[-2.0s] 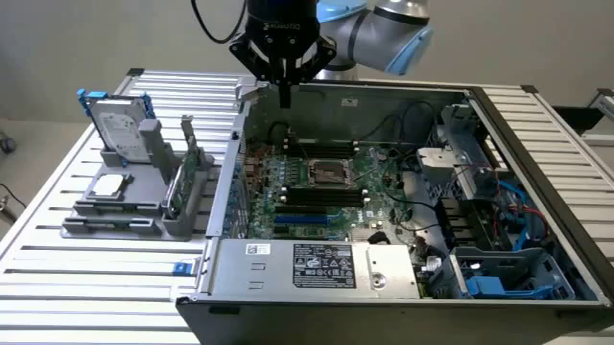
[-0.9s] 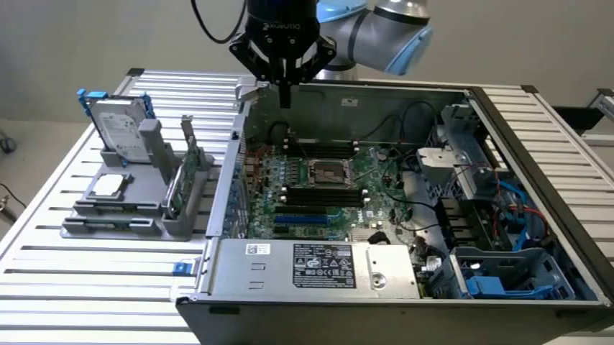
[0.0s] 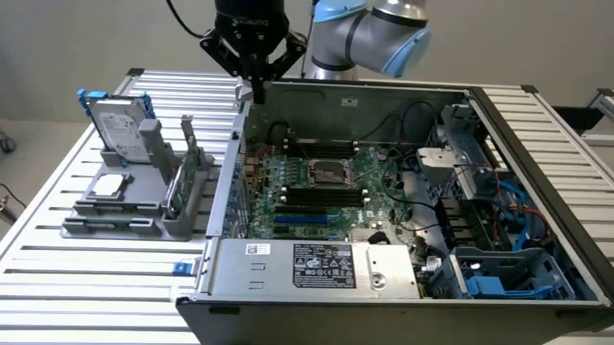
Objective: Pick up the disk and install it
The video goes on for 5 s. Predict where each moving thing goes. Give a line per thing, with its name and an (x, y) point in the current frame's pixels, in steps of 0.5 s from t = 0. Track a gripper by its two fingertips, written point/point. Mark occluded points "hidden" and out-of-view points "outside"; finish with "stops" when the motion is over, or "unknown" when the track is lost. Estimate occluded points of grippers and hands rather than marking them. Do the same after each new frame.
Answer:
gripper: (261, 105)/(260, 105) (245, 102)/(244, 102) (229, 99)/(229, 99) (214, 96)/(214, 96) (200, 92)/(199, 92) (185, 89)/(185, 89) (171, 85)/(171, 85) (158, 82)/(158, 82) (145, 79)/(144, 79) (132, 77)/(131, 77) (119, 75)/(118, 74)

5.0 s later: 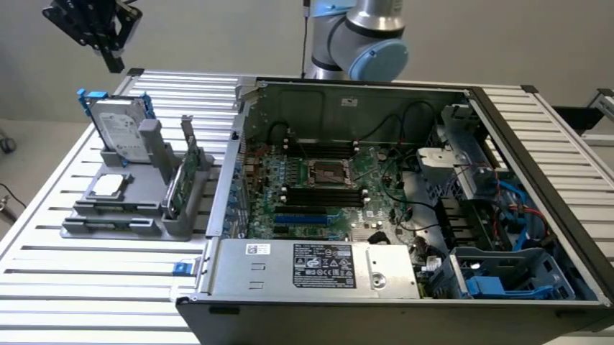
gripper: (119, 75)/(118, 74) (104, 73)/(104, 73) (92, 74)/(92, 74) stops

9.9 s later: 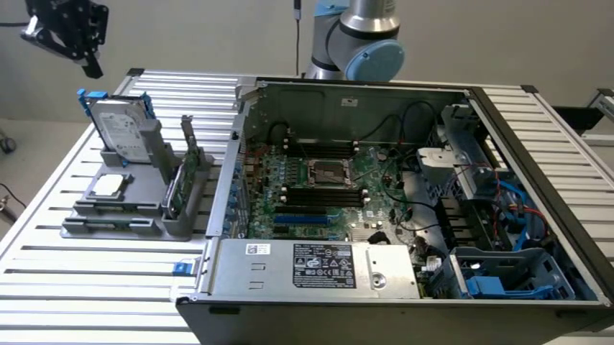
gripper: (98, 81)/(98, 81) (99, 82)/(99, 82) (99, 82)/(99, 82) (99, 83)/(99, 83) (99, 83)/(99, 83) (99, 81)/(97, 83) (99, 77)/(91, 88) (100, 77)/(89, 92) (101, 80)/(90, 95) (102, 84)/(91, 99) (104, 87)/(93, 102)

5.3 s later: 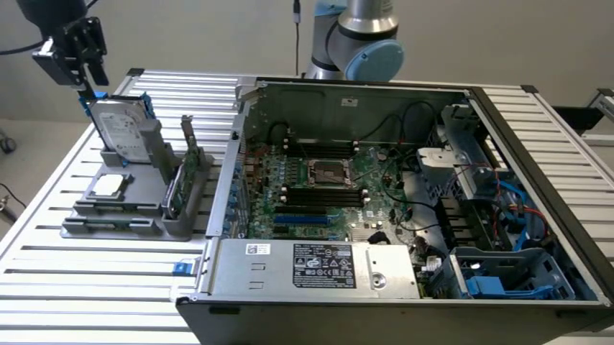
gripper: (105, 89)/(94, 104) (106, 92)/(96, 108) (108, 96)/(98, 112) (110, 101)/(100, 116) (112, 105)/(102, 120) (113, 108)/(103, 123) stops

